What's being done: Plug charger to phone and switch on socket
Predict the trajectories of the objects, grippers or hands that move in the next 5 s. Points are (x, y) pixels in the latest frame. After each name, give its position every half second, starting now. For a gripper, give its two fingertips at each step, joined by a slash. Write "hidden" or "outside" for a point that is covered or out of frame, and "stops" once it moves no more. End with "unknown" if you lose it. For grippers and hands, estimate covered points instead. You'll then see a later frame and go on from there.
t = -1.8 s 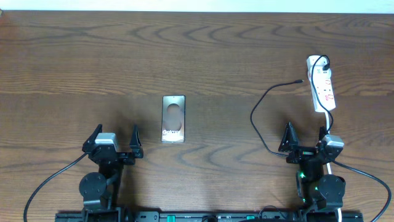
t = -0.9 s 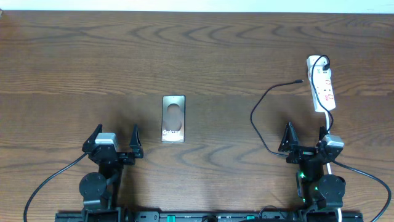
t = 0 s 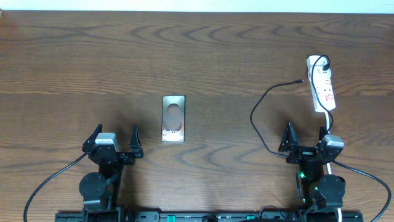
robot's left gripper: (103, 126)/(136, 127) (103, 126)/(136, 127) (103, 126)/(136, 127) (103, 126)/(136, 127) (103, 126)/(136, 127) (104, 126)/(136, 127) (113, 127)/(142, 128) (119, 120)/(148, 121) (128, 114)/(160, 113) (146, 116)/(174, 115) (159, 122)/(186, 122)

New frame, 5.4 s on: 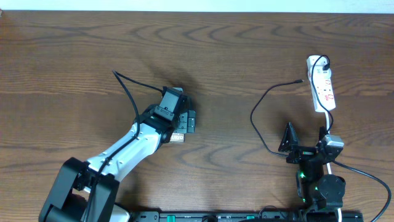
Galaxy smartphone: (174, 119) (174, 119) (174, 119) (173, 119) (173, 120) (176, 121) (186, 123) (198, 121) (209, 114) (218, 110) (221, 111)
robot's left gripper: (165, 116)/(192, 118) (161, 116)/(188, 118) (162, 117)/(189, 118) (162, 118)/(189, 119) (165, 119)/(185, 119) (166, 122)/(186, 123) (178, 122)/(198, 122) (196, 121)/(213, 120) (206, 115)/(218, 107) (217, 113)/(225, 104) (219, 113)/(227, 103)

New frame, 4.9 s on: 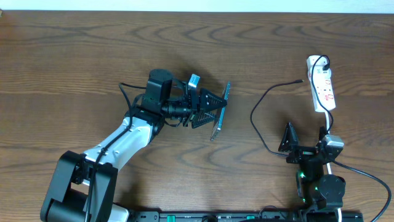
robot's right gripper: (289, 124)/(320, 128) (289, 124)/(320, 128) (285, 124)/(313, 127) (258, 141)/(269, 136) (255, 143)/(269, 135) (271, 143)/(294, 143) (276, 123)/(301, 125) (234, 108)/(270, 107) (203, 119)/(239, 120) (204, 119)/(236, 123) (205, 120)/(230, 123)

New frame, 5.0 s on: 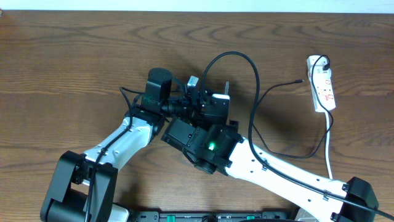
Galaxy smartphone: (222, 110) (222, 110) (221, 112) (221, 114) (252, 114) (244, 99) (210, 98) (201, 98) (200, 96) (188, 103) (182, 105)
robot's left gripper: (220, 116)/(227, 100) (220, 116)/(227, 100) (220, 113)/(225, 101) (215, 113)/(224, 92) (162, 75)/(164, 63) (147, 77)/(148, 77) (148, 78)/(149, 82) (170, 101)/(174, 92) (164, 115)/(171, 95) (169, 119)/(176, 95) (178, 104)/(180, 83)
robot's right gripper: (206, 120)/(229, 123) (214, 119)/(221, 120) (218, 121)/(218, 121) (220, 122)/(220, 122) (256, 123)/(256, 123) (233, 118)/(233, 118) (225, 88)/(225, 88) (210, 112)/(210, 112) (217, 97)/(217, 97) (196, 108)/(196, 108) (192, 109)/(192, 109)

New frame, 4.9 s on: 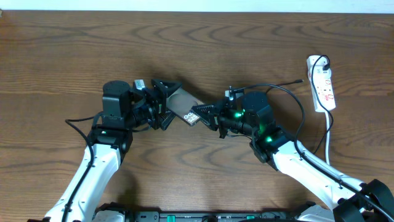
Galaxy smartphone: (183, 105) (180, 104) (178, 102) (176, 105) (180, 108) (187, 112) (191, 114) (189, 112) (187, 111) (188, 114) (177, 111)
black charger cable: (294, 113) (294, 113) (294, 113) (294, 113) (294, 113) (294, 113) (294, 113) (294, 113) (291, 114) (290, 127) (291, 134)
robot's left gripper: (178, 107)/(181, 84) (182, 102)/(183, 87) (182, 95)/(182, 94) (175, 104)/(175, 103) (179, 119)/(179, 118) (194, 106)/(195, 105) (195, 110)/(195, 109) (192, 108)/(193, 107) (190, 106)/(190, 105) (193, 110)/(193, 109) (175, 104)/(176, 103)
robot's right gripper: (192, 110)/(192, 110) (189, 106)/(189, 106) (188, 105)/(188, 106) (190, 103)/(197, 111) (238, 105)/(252, 110) (251, 95)/(275, 104) (260, 69)/(280, 82) (282, 78)/(294, 94) (283, 76)/(284, 76) (246, 125)/(246, 125) (232, 137)/(246, 138)

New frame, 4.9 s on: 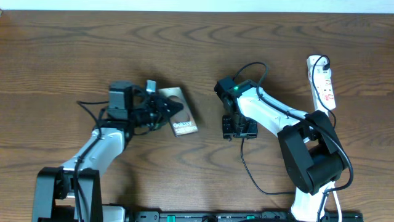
Galaxy smartphone: (179, 112) (171, 110) (174, 114) (177, 97) (178, 89) (176, 88) (172, 89) stops
black charger cable: (291, 134) (291, 134) (287, 134) (275, 136) (267, 133) (264, 131) stops
robot's left gripper: (183, 107)/(183, 106) (174, 104)/(174, 104) (178, 109)/(178, 109) (179, 90)/(179, 89) (184, 83)/(184, 83) (185, 85)/(185, 85) (178, 84)/(178, 84) stops
robot's right gripper: (230, 138)/(247, 138) (244, 138)/(246, 138) (229, 140)/(229, 140) (213, 150)/(213, 150) (194, 146)/(194, 146) (188, 141)/(188, 141) (186, 146)/(186, 146) (185, 143)/(185, 143) stops

